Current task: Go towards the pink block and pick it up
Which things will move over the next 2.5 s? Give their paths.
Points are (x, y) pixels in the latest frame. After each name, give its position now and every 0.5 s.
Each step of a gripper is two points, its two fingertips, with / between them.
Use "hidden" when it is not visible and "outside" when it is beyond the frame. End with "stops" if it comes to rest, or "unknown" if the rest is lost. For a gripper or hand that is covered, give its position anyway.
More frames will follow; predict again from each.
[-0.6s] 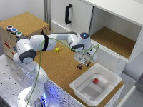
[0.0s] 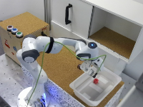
gripper: (98, 69)/(91, 64) (101, 76)/(93, 72) (102, 80)/(95, 76) (102, 82)/(94, 79) (100, 82)/(95, 79) (99, 78)/(96, 77)

